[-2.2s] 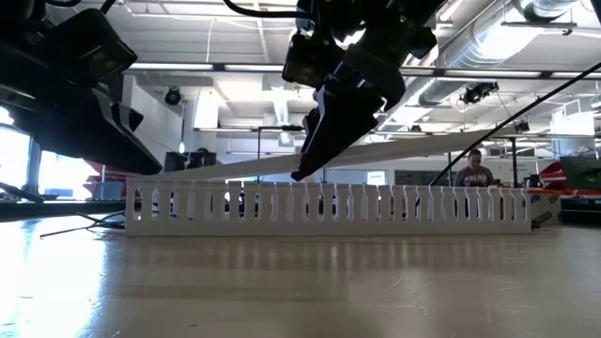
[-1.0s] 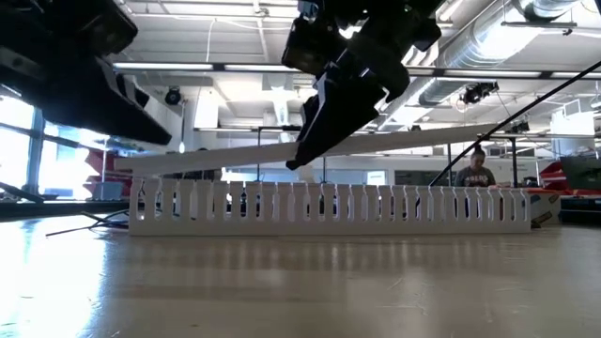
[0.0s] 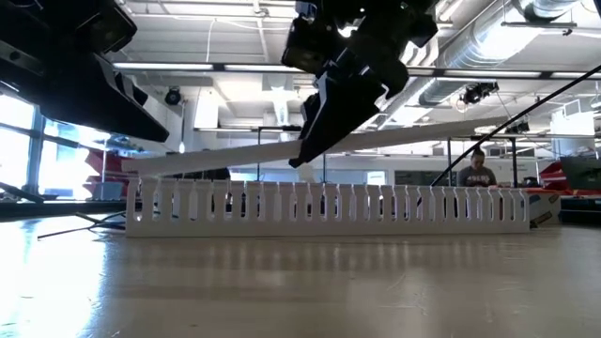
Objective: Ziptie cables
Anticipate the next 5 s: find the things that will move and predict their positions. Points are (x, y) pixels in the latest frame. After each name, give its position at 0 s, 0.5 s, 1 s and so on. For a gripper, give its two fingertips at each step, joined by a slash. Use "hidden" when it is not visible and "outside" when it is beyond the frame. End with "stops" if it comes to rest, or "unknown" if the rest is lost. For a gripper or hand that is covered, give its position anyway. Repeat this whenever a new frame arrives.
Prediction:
long white duct cover: (317, 146) (321, 147) (323, 149) (317, 140) (316, 143) (318, 141) (321, 146) (323, 149) (326, 174) (324, 165) (322, 156)
robot's left gripper: (168, 137)/(168, 137) (165, 154)/(165, 154) (167, 172)/(167, 172) (169, 140)/(169, 140) (169, 144)/(169, 144) (170, 143)/(170, 143) (178, 161)/(178, 161) (180, 170)/(180, 170) (179, 187)/(179, 187) (202, 139)/(202, 139) (210, 128)/(210, 128)
robot's right gripper: (301, 162)/(293, 167) (309, 163)/(299, 167) (309, 163)/(299, 168) (303, 155)/(293, 158) (306, 167)/(295, 170) (308, 162)/(298, 164) (308, 163)/(298, 165) (308, 166)/(298, 168) (311, 196)/(301, 195) (307, 204)/(299, 202) (309, 182)/(300, 183)

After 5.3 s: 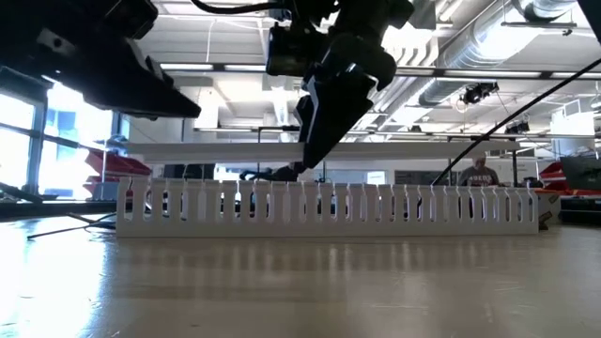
long white duct cover: (321, 151) (321, 167) (326, 161) (326, 155) (324, 151) (326, 152) (325, 151) (324, 147) (321, 143) (341, 103) (355, 79)
black zip tie: (73, 228) (69, 229) (67, 229) (63, 230) (61, 231) stops
robot's left gripper: (201, 112)/(201, 112) (188, 133)/(188, 133) (190, 142)/(190, 142) (191, 140)/(191, 140) (190, 139)/(190, 139) (191, 139)/(191, 139) (191, 139)/(191, 139) (190, 138)/(190, 138) (189, 138)/(189, 138) (202, 80)/(202, 80) (163, 70)/(163, 70)
robot's right gripper: (306, 167)/(299, 172) (306, 190)/(298, 192) (305, 172)/(297, 177) (311, 173)/(302, 178) (308, 167)/(300, 173) (310, 182)/(301, 185) (309, 184)/(301, 186) (318, 163)/(309, 168) (315, 161)/(305, 166) (318, 134)/(308, 136) (364, 45)/(339, 73)

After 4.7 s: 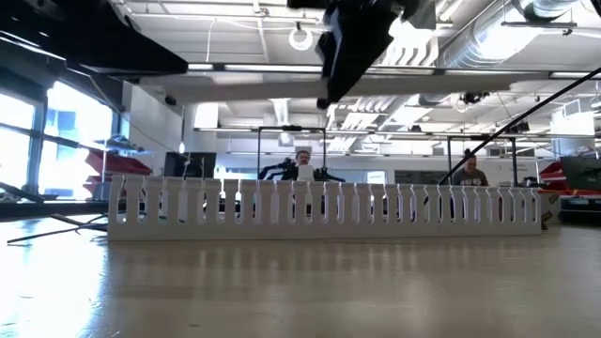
long white duct cover: (349, 86) (351, 144) (345, 219) (334, 243) (332, 259) (338, 268) (346, 262) (350, 218) (354, 164) (357, 110) (318, 143)
robot's left gripper: (188, 66)/(188, 66) (162, 77)/(162, 77) (168, 95)/(168, 95) (174, 93)/(174, 93) (175, 94)/(175, 94) (176, 95)/(176, 95) (180, 90)/(180, 90) (183, 92)/(183, 92) (188, 72)/(188, 72) outside outside
robot's right gripper: (331, 105)/(322, 110) (400, 124)/(361, 141) (397, 295)/(370, 275) (366, 270)/(329, 251) (390, 218)/(343, 206) (513, 190)/(408, 205) (428, 267)/(379, 237) (403, 323)/(373, 279) (380, 302)/(356, 272) (346, 110)/(331, 118) (308, 150)/(295, 155)

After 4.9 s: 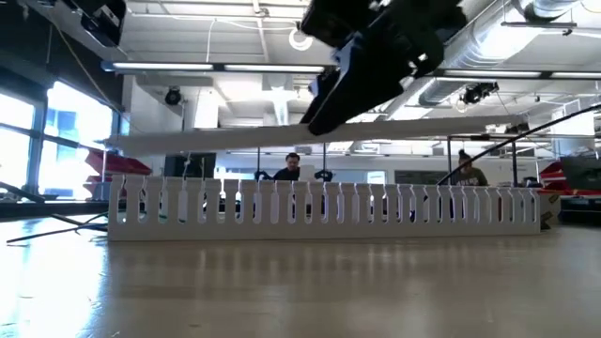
long white duct cover: (321, 133) (305, 182) (315, 202) (315, 202) (315, 202) (315, 202) (315, 202) (315, 202) (309, 189) (308, 183) (307, 181)
robot's left gripper: outside (149, 11)/(149, 11) (150, 51)/(150, 51) (161, 72)/(161, 72) (216, 154)/(216, 153) (200, 213)/(203, 208) (207, 239)/(209, 236) (203, 218)/(203, 218) (214, 160)/(214, 160) (213, 147)/(213, 147) (216, 141)/(216, 141)
robot's right gripper: (310, 133)/(297, 140) (284, 143)/(283, 143) (277, 130)/(274, 132) (284, 151)/(278, 153) (285, 219)/(280, 214) (274, 228)/(269, 224) (265, 224)/(262, 219) (276, 169)/(275, 168) (274, 159)/(274, 159) (292, 164)/(290, 172) (315, 197)/(310, 199)

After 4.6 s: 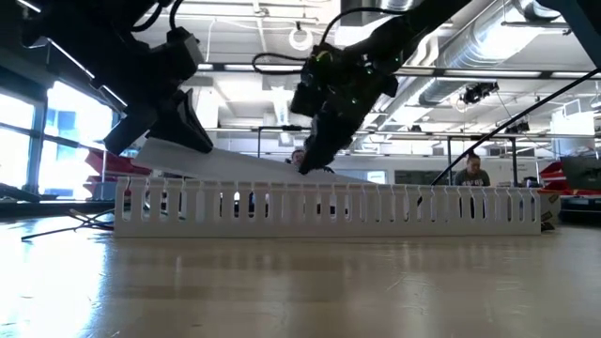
long white duct cover: (308, 182) (307, 180) (305, 178) (305, 197) (305, 213) stops
robot's left gripper: (213, 147)/(213, 147) (217, 137)/(217, 137) (212, 101)/(213, 101) (201, 138)/(202, 137) (198, 144)/(199, 143) (196, 148)/(197, 147) (197, 147)/(197, 146) (197, 147)/(198, 146) (202, 149)/(203, 147) stops
robot's right gripper: (298, 171)/(295, 179) (316, 201)/(313, 202) (324, 202)/(324, 202) (322, 223)/(322, 220) (320, 222)/(314, 207) (280, 189)/(273, 191) (277, 196)/(274, 193) (275, 198)/(270, 194) (283, 215)/(272, 201) (288, 233)/(280, 224) (293, 243)/(284, 235)

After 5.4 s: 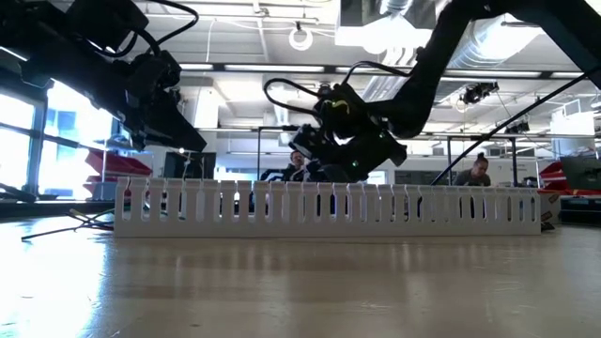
long white duct cover: (305, 214) (305, 214) (305, 214) (310, 200) (317, 152) (323, 160) (321, 152) (322, 155) (323, 157) (325, 161) (323, 155)
robot's left gripper: (205, 148)/(206, 146) (204, 149)/(205, 147) (205, 148)/(206, 147) (220, 101)/(220, 101) (211, 67)/(211, 67) (186, 76)/(186, 76) (187, 102)/(186, 102) (180, 117)/(180, 117) (181, 132)/(181, 132) (181, 133)/(181, 133) (179, 146)/(179, 146)
robot's right gripper: (284, 249)/(276, 243) (279, 244)/(270, 238) (275, 258)/(271, 252) (288, 213)/(289, 214) (302, 152)/(299, 161) (309, 154)/(302, 158) (301, 155)/(293, 160) (314, 156)/(304, 165) (309, 159)/(302, 165) (312, 163)/(305, 169) (308, 155)/(301, 165)

